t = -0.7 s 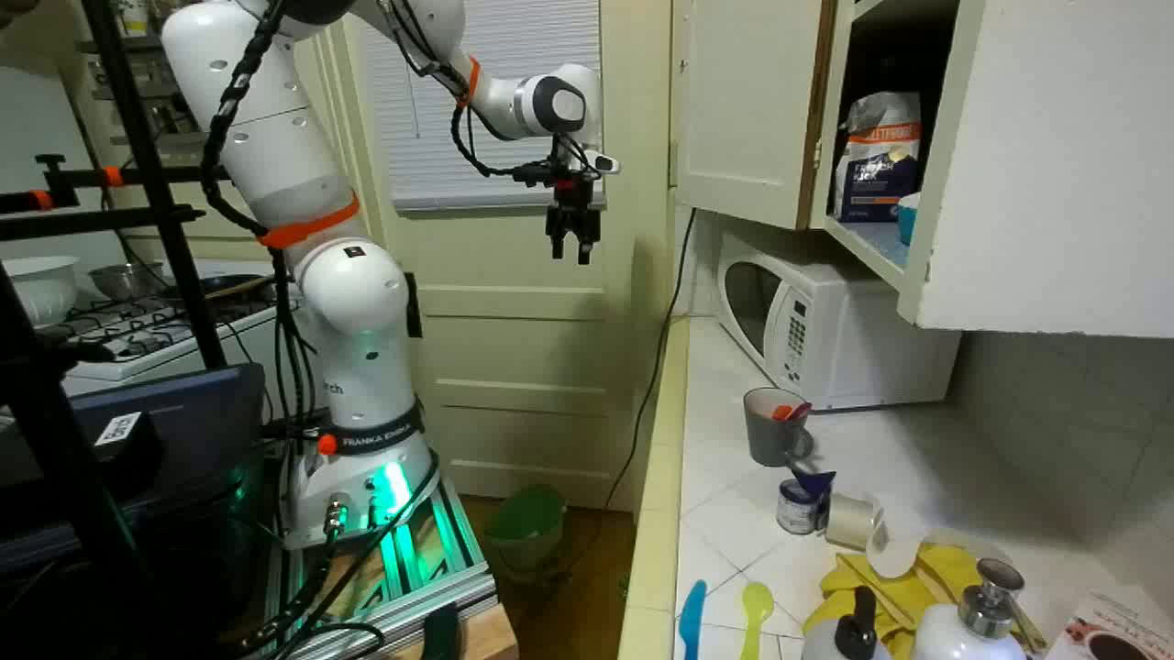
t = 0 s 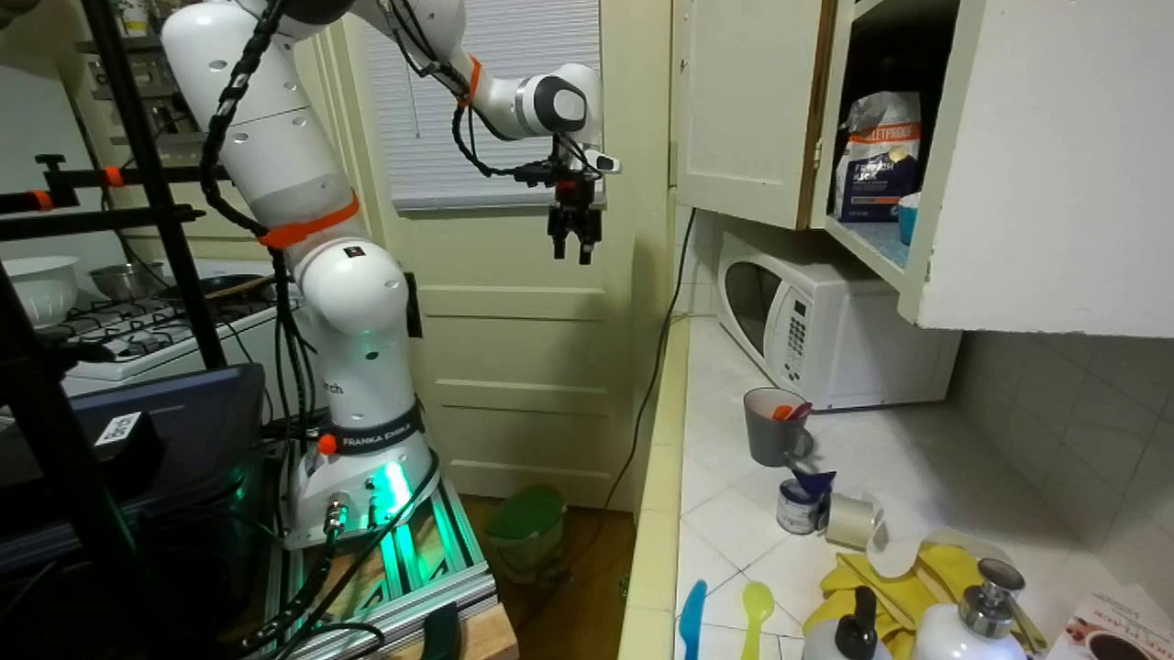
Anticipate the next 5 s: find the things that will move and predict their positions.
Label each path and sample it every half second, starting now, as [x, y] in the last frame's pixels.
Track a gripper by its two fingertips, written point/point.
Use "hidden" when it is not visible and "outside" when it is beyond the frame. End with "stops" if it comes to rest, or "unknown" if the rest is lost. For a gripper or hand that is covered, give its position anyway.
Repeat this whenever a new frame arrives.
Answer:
gripper: [586, 264]/[562, 260] [623, 282]/[610, 276] [652, 313]/[653, 304] [667, 339]/[686, 326] [682, 354]/[712, 337] [687, 354]/[718, 336] [711, 379]/[752, 361] [738, 395]/[780, 376] [757, 403]/[797, 384] [764, 409]/[804, 391] [770, 417]/[809, 399]

